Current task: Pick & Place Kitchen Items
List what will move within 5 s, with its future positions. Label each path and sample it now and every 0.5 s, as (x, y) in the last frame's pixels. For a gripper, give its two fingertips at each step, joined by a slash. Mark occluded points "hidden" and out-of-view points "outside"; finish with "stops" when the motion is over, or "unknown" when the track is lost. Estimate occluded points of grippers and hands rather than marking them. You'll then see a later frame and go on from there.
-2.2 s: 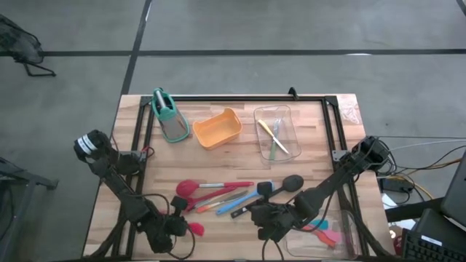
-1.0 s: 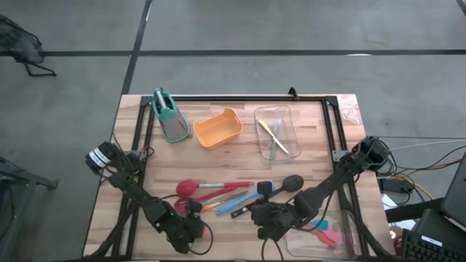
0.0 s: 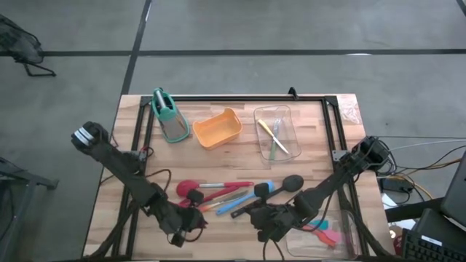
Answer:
pink-red silicone spatula: (191, 215) (216, 213) (225, 225) (230, 229) (231, 230) (232, 231) (232, 233) (252, 224) (305, 227) (315, 226) (315, 223)
robot's left gripper: (207, 224)/(206, 227) (226, 221)/(224, 224) (228, 239)/(225, 242) (232, 244)/(230, 246) (233, 243)/(231, 245) (233, 242)/(231, 245) (236, 239)/(230, 247) (228, 244)/(220, 255) (225, 243)/(217, 252) stops
robot's right gripper: (243, 210)/(243, 210) (256, 220)/(256, 220) (252, 219)/(252, 218) (240, 225)/(239, 215) (234, 224)/(232, 211) (233, 223)/(233, 221) (234, 223)/(234, 222) (258, 222)/(258, 222) (315, 233)/(315, 232) (332, 234)/(332, 233) (323, 229)/(325, 225)

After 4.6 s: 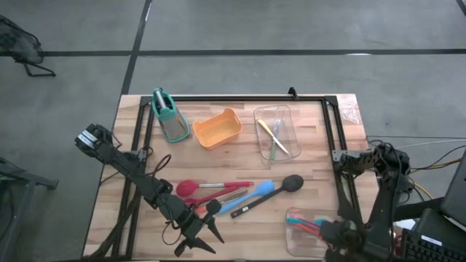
pink-red silicone spatula: (315, 226) (314, 222) (314, 219) stops
robot's left gripper: (224, 243)/(216, 253) (224, 243)/(216, 253) (224, 243)/(216, 253) (224, 243)/(216, 253) (224, 243)/(216, 253) (225, 240)/(218, 250) (231, 225)/(226, 236) (230, 225)/(226, 236) (231, 224)/(226, 235) (232, 218)/(228, 229) (233, 217)/(229, 228)
robot's right gripper: (330, 233)/(331, 231) (321, 228)/(323, 223) (315, 207)/(316, 206) (314, 205)/(314, 204) (313, 203)/(313, 202) (284, 196)/(284, 196) (268, 187)/(268, 187) (256, 200)/(256, 200) (273, 191)/(273, 191) (284, 193)/(284, 193) (295, 183)/(295, 183)

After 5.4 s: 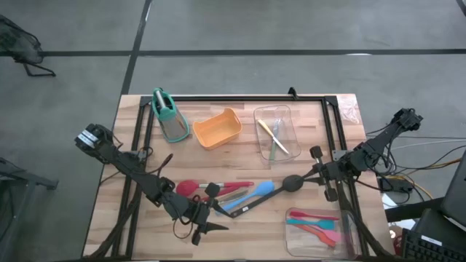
robot's left gripper: (233, 217)/(229, 228) (233, 216)/(229, 227) (233, 216)/(229, 227) (233, 215)/(230, 226) (233, 215)/(230, 226) (233, 215)/(230, 226) (233, 215)/(229, 226) (229, 207)/(227, 218) (222, 189)/(223, 199) (222, 187)/(224, 197) (223, 185)/(226, 196)
robot's right gripper: (298, 181)/(298, 181) (301, 179)/(301, 178) (305, 175)/(305, 175) (307, 174)/(307, 174) (306, 175)/(306, 175) (307, 174)/(307, 174) (303, 178)/(303, 178) stops

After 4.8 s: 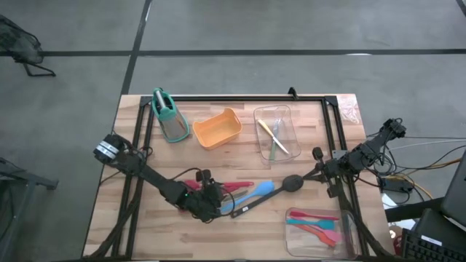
dark red slotted spoon: (207, 197) (207, 197) (207, 197) (208, 198) (211, 193) (214, 183) (216, 173) (219, 153) (221, 130) (222, 112) (219, 116)
robot's left gripper: (223, 184)/(226, 195) (224, 187)/(227, 198) (225, 187)/(227, 197) (225, 189)/(227, 196) (228, 194)/(229, 199) (232, 199)/(233, 204) (233, 172)/(233, 177) (232, 123)/(234, 127) (225, 98)/(228, 101) (234, 98)/(237, 101) (231, 102)/(233, 105)

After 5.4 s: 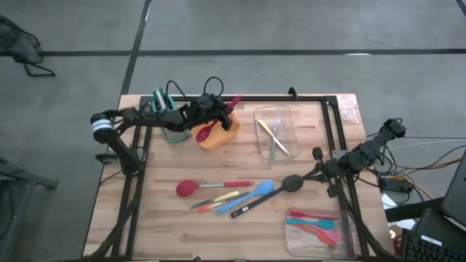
robot's left gripper: (229, 104)/(232, 107) (231, 102)/(234, 105) (231, 109)/(234, 112) (231, 111)/(234, 114) (231, 112)/(234, 115) (230, 113)/(233, 116) (228, 112)/(231, 115) (233, 144)/(233, 149) (230, 189)/(229, 195) (231, 194)/(231, 200) (227, 194)/(228, 200)

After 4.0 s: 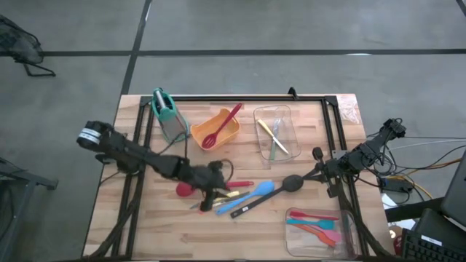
cream-handled knife with dark blade: (216, 200) (216, 200) (216, 201) (216, 200) (217, 199) (227, 190) (249, 147) (264, 118) (271, 118) (276, 126) (274, 134)
robot's left gripper: (230, 189)/(229, 195) (231, 194)/(231, 200) (227, 194)/(228, 200) (228, 193)/(228, 199) (229, 196)/(229, 199) (241, 194)/(240, 197) (262, 153)/(263, 157) (266, 93)/(268, 94) (277, 104)/(278, 105) (279, 116)/(281, 117) (278, 118)/(281, 120)

